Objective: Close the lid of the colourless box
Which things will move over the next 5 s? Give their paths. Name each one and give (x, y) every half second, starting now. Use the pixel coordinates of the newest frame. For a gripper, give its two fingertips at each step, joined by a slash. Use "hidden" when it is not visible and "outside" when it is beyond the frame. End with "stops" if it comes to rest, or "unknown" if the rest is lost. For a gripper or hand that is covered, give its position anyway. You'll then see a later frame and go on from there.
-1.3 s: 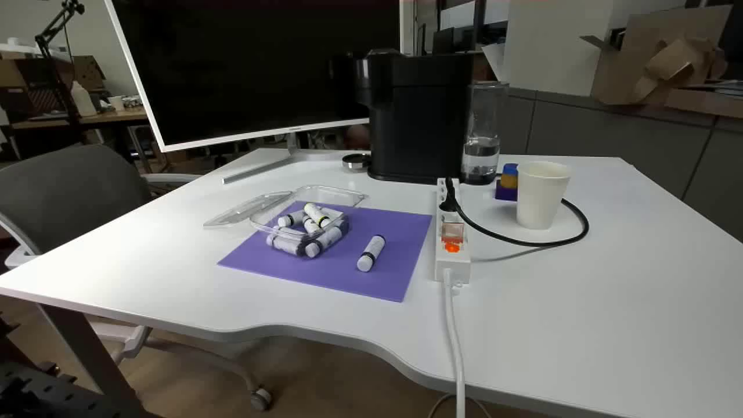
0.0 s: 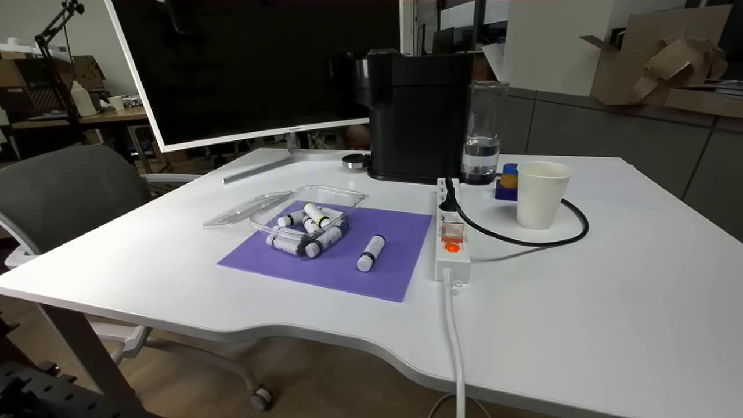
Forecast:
black robot gripper: (209, 46)/(284, 9) (226, 96)/(295, 55) (235, 113)/(300, 72) (242, 144)/(294, 103) (231, 179)/(275, 140) (221, 197)/(261, 158) (220, 210)/(257, 170) (227, 228)/(258, 187) (235, 237)/(259, 195) (234, 241)/(256, 200) (233, 234)/(253, 193)

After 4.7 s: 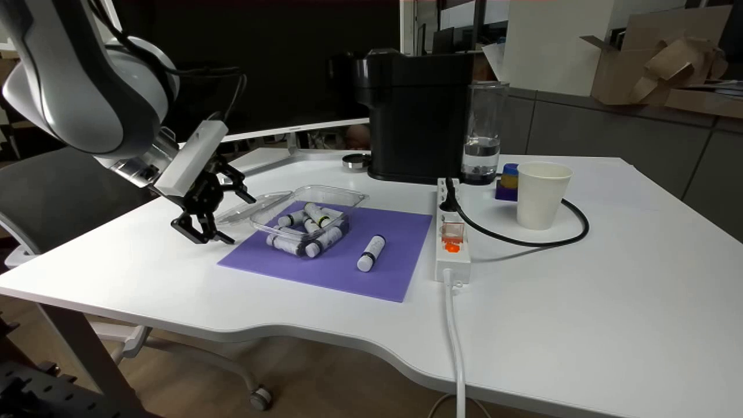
clear plastic box lid: (248, 209) (248, 205) (247, 202) (246, 187) (248, 174) (251, 166) (258, 160) (266, 160) (275, 164) (302, 196) (308, 203)
black robot gripper: (233, 243)/(254, 202) (232, 229)/(252, 189) (228, 223)/(250, 181) (224, 199)/(245, 158) (229, 179)/(250, 137) (229, 160)/(257, 122) (237, 156)/(277, 118) (259, 158)/(299, 129) (271, 156)/(317, 136) (279, 170)/(328, 159) (290, 178)/(342, 174)

